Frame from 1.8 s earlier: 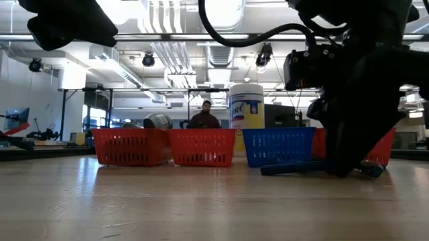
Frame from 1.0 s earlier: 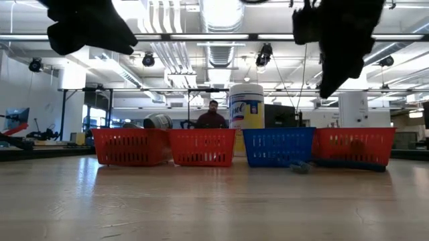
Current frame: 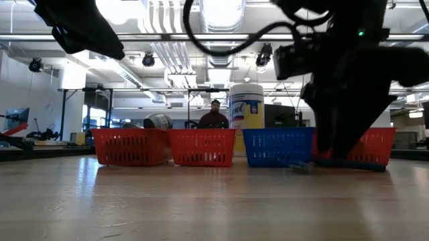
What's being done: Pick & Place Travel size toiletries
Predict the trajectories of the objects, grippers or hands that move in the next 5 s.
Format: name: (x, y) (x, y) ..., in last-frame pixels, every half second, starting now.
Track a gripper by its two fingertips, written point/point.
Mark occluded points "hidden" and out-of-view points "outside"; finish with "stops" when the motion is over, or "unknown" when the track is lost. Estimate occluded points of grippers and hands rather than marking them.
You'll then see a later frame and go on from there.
blue-handled razor: (337, 165) (337, 165) (340, 154) (292, 104) (281, 130) (280, 157) stops
robot's left gripper: (122, 58)/(121, 51) (120, 58)/(119, 51) (120, 58)/(120, 50) (121, 58)/(120, 50) (123, 55)/(121, 47) (153, 36)/(151, 25) (192, 28)/(192, 22) (147, 51)/(149, 49) (119, 61)/(122, 60) (122, 54)/(124, 52) (97, 56)/(98, 55)
robot's right gripper: (338, 156)/(324, 151) (334, 175)/(324, 172) (323, 158)/(322, 158) (273, 86)/(274, 87) (266, 119)/(274, 122) (279, 55)/(288, 71) (293, 33)/(296, 43) (304, 49)/(306, 54) (296, 47)/(299, 52) (293, 50)/(298, 56) (293, 49)/(298, 57)

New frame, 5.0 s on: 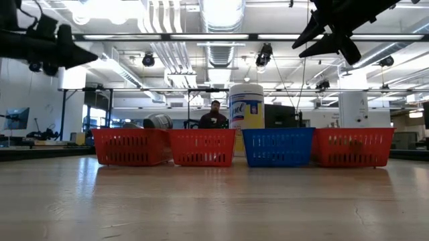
robot's left gripper: (97, 56)/(98, 55) (95, 95)/(96, 93) stops
robot's right gripper: (293, 49)/(298, 57) (298, 44)/(303, 50) (319, 36)/(324, 43) (332, 52)/(337, 59) (328, 45)/(332, 54) (330, 8)/(332, 15) outside (360, 67)/(353, 82) (266, 130)/(256, 132) (274, 155)/(264, 153) (279, 170)/(269, 166)

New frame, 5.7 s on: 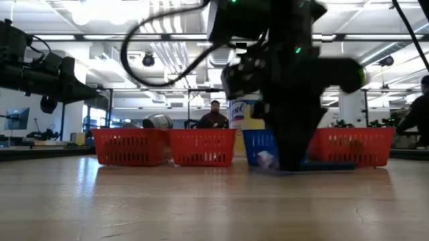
blue-handled razor: (305, 165) (277, 100) (269, 98) (274, 140) (276, 156) stops
robot's right gripper: (291, 167)/(289, 167) (266, 79)/(267, 81) (256, 106)/(259, 107) (268, 128)/(272, 129) (249, 87)/(266, 95) (259, 31)/(265, 42) (295, 3)/(295, 10) (331, 23)/(331, 25) (364, 50)/(368, 50) (374, 89)/(381, 91) (372, 89)/(383, 91)

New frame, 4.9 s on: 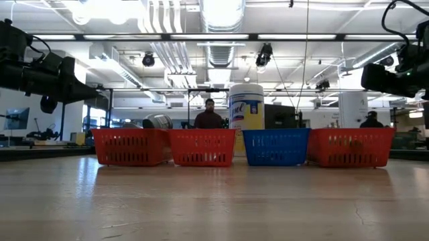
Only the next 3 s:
robot's left gripper: (95, 99)/(97, 97) (85, 95)/(87, 95) (37, 97)/(42, 97) (36, 112)/(41, 113) (33, 121)/(38, 121) stops

